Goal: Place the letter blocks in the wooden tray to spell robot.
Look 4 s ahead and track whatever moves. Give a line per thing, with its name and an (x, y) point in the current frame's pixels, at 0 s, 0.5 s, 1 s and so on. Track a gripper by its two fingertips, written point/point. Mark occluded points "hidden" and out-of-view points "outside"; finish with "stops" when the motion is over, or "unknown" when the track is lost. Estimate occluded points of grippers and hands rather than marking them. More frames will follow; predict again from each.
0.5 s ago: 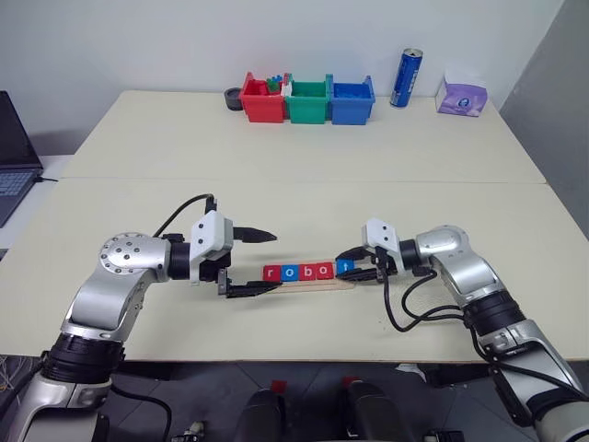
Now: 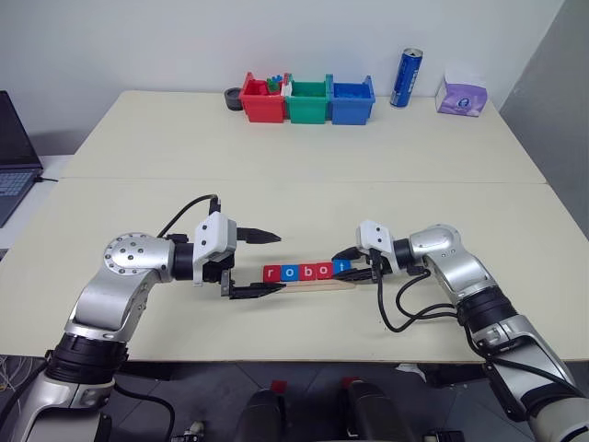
right gripper: (331, 259)/(331, 276) (342, 258)/(341, 274) (352, 257)/(350, 272) (354, 263)/(354, 270) (347, 267)/(348, 271) (343, 268)/(343, 271) (342, 268)/(343, 271) (327, 275)/(328, 278) (331, 269)/(331, 272)

